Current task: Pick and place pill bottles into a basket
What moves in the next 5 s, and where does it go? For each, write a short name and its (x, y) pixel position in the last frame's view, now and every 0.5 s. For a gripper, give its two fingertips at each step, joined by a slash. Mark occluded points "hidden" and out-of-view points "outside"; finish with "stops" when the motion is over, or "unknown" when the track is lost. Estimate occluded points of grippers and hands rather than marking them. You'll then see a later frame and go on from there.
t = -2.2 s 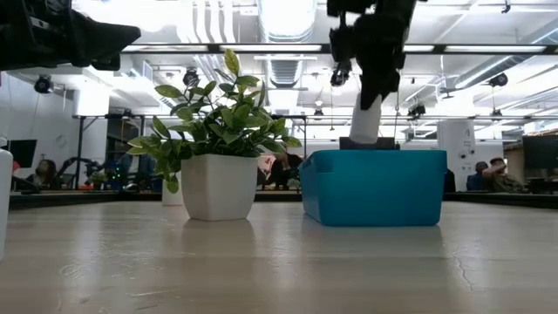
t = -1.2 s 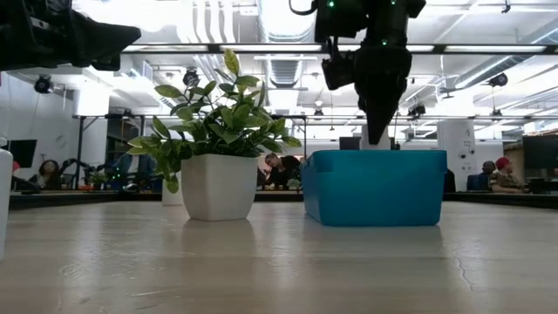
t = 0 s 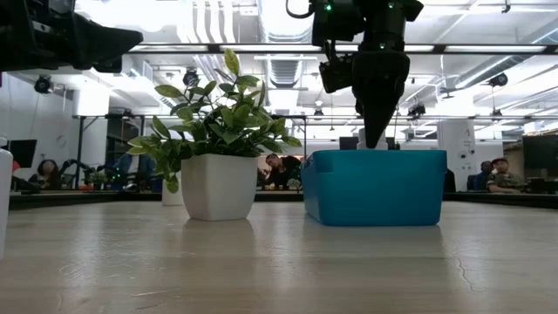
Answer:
robot's right gripper: (370, 147)/(370, 151) (370, 147)/(370, 151) (370, 146)/(370, 152) (371, 146)/(369, 151) (390, 130)/(387, 139) (426, 100)/(417, 115) (479, 72)/(484, 92) outside outside outside outside

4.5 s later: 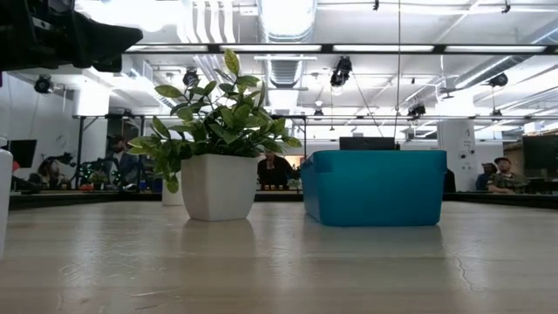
white pill bottle: hidden hidden hidden hidden hidden hidden hidden hidden hidden (537, 123) (425, 89)
robot's left gripper: (141, 39)/(141, 39) (141, 39)/(141, 39) (141, 40)/(141, 40) (143, 47)/(143, 47) stops
robot's right gripper: outside outside outside outside outside outside outside outside outside outside/(530, 124) (440, 76)/(420, 90)

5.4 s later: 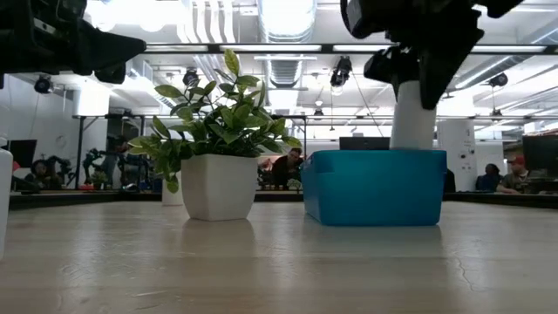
white pill bottle: (413, 121) (412, 160) (417, 172) (420, 159) (417, 184) hidden hidden hidden hidden hidden hidden
robot's right gripper: (424, 109)/(407, 118) (426, 149)/(406, 154) (432, 161)/(407, 165) (437, 147)/(409, 155) (445, 152)/(417, 159) (409, 123)/(384, 132) (403, 106)/(374, 121) (406, 129)/(377, 142) (425, 144)/(394, 155) (410, 134)/(379, 146) (313, 69)/(294, 85)

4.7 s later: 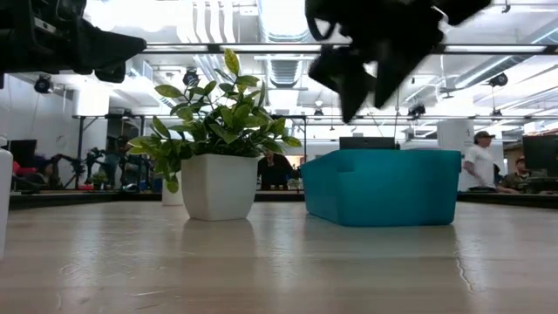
robot's left gripper: (145, 49)/(145, 49) (145, 49)/(145, 49) (145, 41)/(145, 41) (146, 42)/(146, 42) (150, 46)/(150, 46) (147, 38)/(147, 38) (145, 33)/(145, 33) (126, 3)/(126, 3) outside outside (93, 10)/(93, 10)
robot's right gripper: (375, 106)/(348, 120) (272, 48)/(260, 65) (243, 34)/(235, 50) outside/(256, 15) outside/(329, 2) outside outside (425, 11)/(425, 11) (425, 11)/(425, 11) (425, 13)/(425, 13) (424, 17)/(424, 17)

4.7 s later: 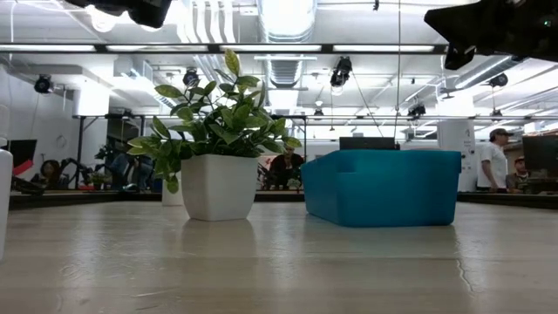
robot's left gripper: outside (52, 9)/(52, 9) outside outside outside outside outside outside outside outside outside

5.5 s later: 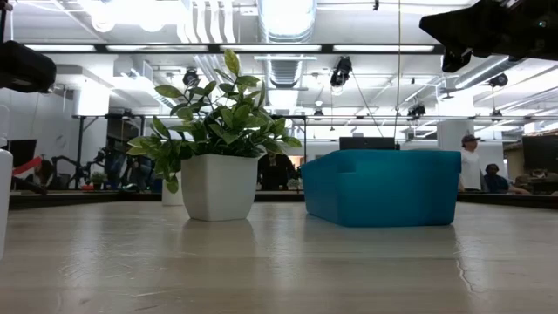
white pill bottle: hidden hidden hidden hidden (37, 75) (128, 53) (219, 43) (285, 62) (316, 95) (323, 108) (344, 121)
robot's left gripper: outside outside outside outside (60, 56)/(10, 36) (160, 35)/(124, 21) (247, 20)/(227, 12) (291, 55)/(279, 51) (322, 79)/(313, 78) (327, 90)/(318, 90) (344, 106)/(337, 108)

